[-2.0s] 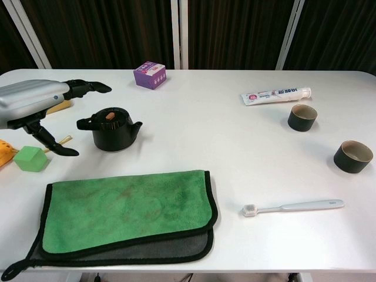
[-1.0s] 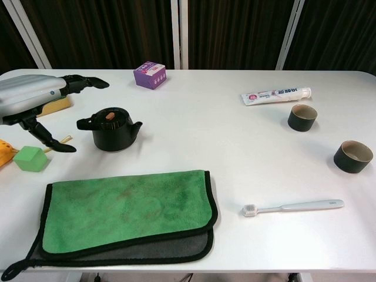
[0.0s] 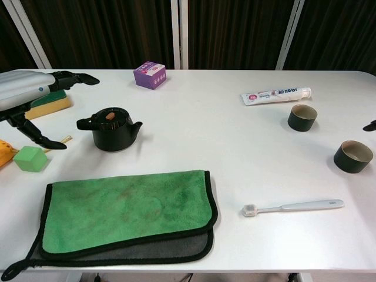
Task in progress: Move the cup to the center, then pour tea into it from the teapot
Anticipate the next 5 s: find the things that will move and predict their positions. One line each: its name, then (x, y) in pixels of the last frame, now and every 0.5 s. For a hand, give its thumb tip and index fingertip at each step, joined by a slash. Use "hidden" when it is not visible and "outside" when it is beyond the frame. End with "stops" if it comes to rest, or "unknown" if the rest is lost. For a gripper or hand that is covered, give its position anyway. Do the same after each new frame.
dark teacup: (353, 157) (353, 157) (352, 156) (352, 155) (349, 154) (328, 142) (269, 130) (218, 131) (193, 133) (189, 133) (189, 133)
left robot hand: (66, 147)/(99, 82) (68, 145)/(100, 81) (66, 147)/(100, 83) (66, 148)/(99, 84) (64, 148)/(98, 85) (61, 147)/(94, 84) (53, 146)/(86, 82) (45, 145)/(78, 82) stops
right robot hand: (375, 173)/(363, 129) (364, 176)/(335, 134) (354, 170)/(328, 133) (355, 169)/(334, 141) (352, 167)/(334, 144) (331, 155)/(313, 132) (273, 142)/(255, 121) (223, 142)/(204, 124) (199, 144)/(179, 126) (196, 146)/(167, 117) (206, 132)/(174, 96)

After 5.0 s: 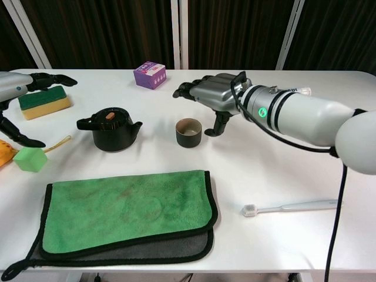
left robot hand: (45, 146)/(76, 83) (56, 147)/(87, 85) (78, 147)/(108, 86) (101, 134)/(130, 77) (101, 116)/(128, 62) (104, 104)/(132, 56) (114, 99)/(127, 75) (129, 81)/(119, 90) (133, 72)/(114, 97) (136, 76)/(115, 100) (138, 84)/(114, 105)
right robot hand: (206, 132)/(174, 96) (251, 93)/(217, 49) outside outside outside outside outside outside outside outside outside

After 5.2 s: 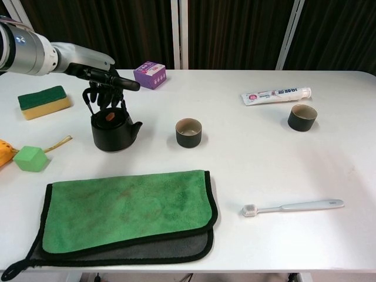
black teapot: (113, 125) (113, 125) (112, 125) (109, 125) (107, 125) (108, 120) (113, 108) (111, 100) (110, 98) (108, 94) (107, 89)
left robot hand: (139, 88)/(113, 107) (136, 92)/(106, 113) (134, 96)/(103, 114) (130, 100)/(94, 114) (128, 101)/(84, 107) (131, 92)/(82, 93) (137, 77)/(85, 77) (139, 67)/(86, 68) (134, 71)/(85, 66) (129, 73)/(84, 63) (128, 73)/(87, 59)

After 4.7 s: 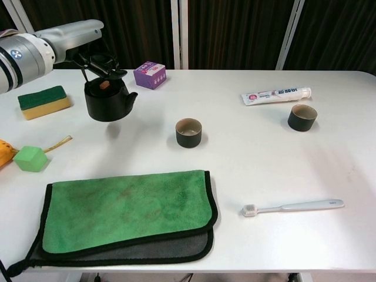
black teapot: (107, 92) (107, 87) (114, 88) (129, 90) (148, 95) (158, 96) (160, 95) stops
left robot hand: (126, 72)/(84, 61) (128, 73)/(88, 58) (136, 76)/(98, 59) (150, 77)/(113, 60) (171, 83)/(135, 65) (183, 85)/(148, 66) (186, 86)/(154, 67) (187, 87)/(156, 68) (189, 89)/(160, 70) (192, 89)/(162, 71) (192, 90)/(163, 71)

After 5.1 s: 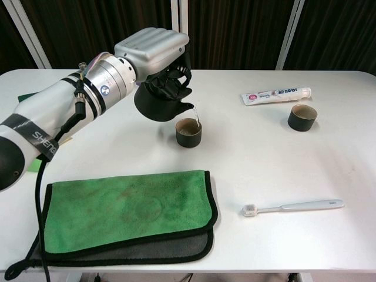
black teapot: (162, 95) (161, 95) (160, 94) (158, 94) (157, 93) (154, 93) (154, 93) (153, 93) (153, 94) (155, 96) (163, 75)
left robot hand: (192, 90)/(163, 71) (190, 90)/(162, 70) (189, 89)/(161, 70) (188, 89)/(160, 70) (187, 89)/(159, 70) (184, 90)/(157, 71) (184, 90)/(157, 71) (183, 90)/(157, 71) (183, 91)/(156, 72) (184, 90)/(155, 71) (187, 56)/(148, 39)

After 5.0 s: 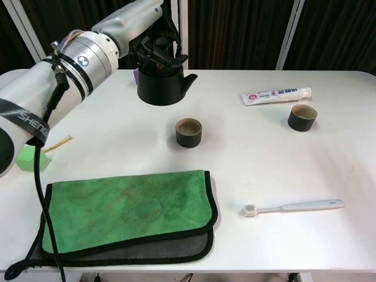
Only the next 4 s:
black teapot: (163, 75) (126, 85) (107, 101) (105, 114) (108, 119) (106, 122) stops
left robot hand: (187, 56)/(148, 39) (144, 61)/(105, 51) (122, 82)/(85, 74) (119, 94)/(83, 88) (121, 97)/(86, 93) (123, 103)/(86, 97) (130, 108)/(90, 98) (131, 99)/(103, 96) (126, 84)/(117, 74)

